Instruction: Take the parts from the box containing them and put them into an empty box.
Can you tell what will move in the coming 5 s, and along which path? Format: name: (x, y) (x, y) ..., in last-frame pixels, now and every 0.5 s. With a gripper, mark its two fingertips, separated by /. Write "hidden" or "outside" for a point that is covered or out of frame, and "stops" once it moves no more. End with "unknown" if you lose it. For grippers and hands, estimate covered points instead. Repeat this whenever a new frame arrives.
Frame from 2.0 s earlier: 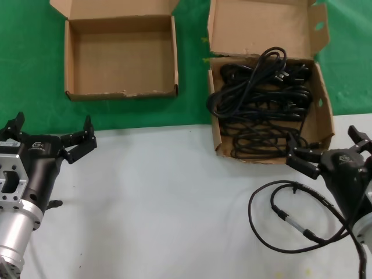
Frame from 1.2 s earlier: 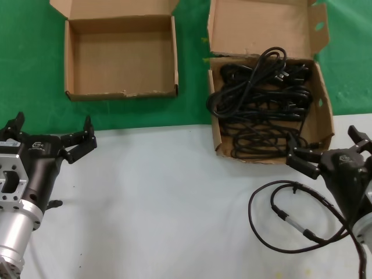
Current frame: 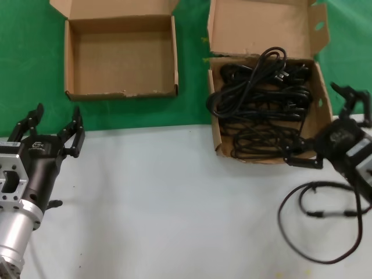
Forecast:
bundled black power cord: (249, 83) (249, 83) (249, 83) (249, 83) (249, 83) (226, 65) (199, 41) (171, 18) (133, 33) (125, 44) (128, 42)
robot's left gripper: (39, 107)/(77, 108) (51, 105)/(67, 105) (56, 104)/(62, 105) stops
robot's right gripper: (280, 132)/(333, 86) (262, 135)/(265, 78) (259, 117)/(243, 70) (254, 108)/(238, 67) (250, 99)/(239, 73) (250, 91)/(244, 78) (238, 68)/(236, 60) (186, 18)/(183, 9) (137, 38)/(133, 30) (128, 50)/(125, 43) (132, 50)/(128, 42)

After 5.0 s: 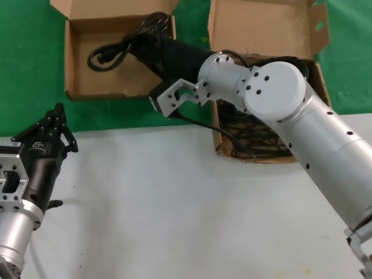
bundled black power cord: (128, 42) (127, 58) (126, 65) stops
robot's left gripper: (57, 104)/(61, 104) (57, 104)/(61, 104) (57, 104)/(61, 104) (57, 104)/(61, 104) (57, 104)/(61, 104) (56, 104)/(62, 105) (46, 106)/(69, 107) (34, 109)/(76, 111) (22, 114)/(82, 116) (18, 116)/(83, 118) (16, 117)/(82, 119)
robot's right gripper: (132, 50)/(128, 42) (142, 49)/(135, 32) (189, 24)/outside (237, 42)/outside (244, 57)/outside (243, 59)/outside (243, 73)/(270, 8) (248, 87)/(292, 29) (258, 101)/(313, 57) (273, 117)/(334, 90) (288, 132)/(349, 121)

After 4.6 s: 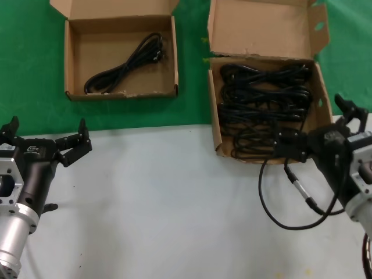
robot's right gripper: (276, 120)/(337, 98) (289, 133)/(349, 122) stops

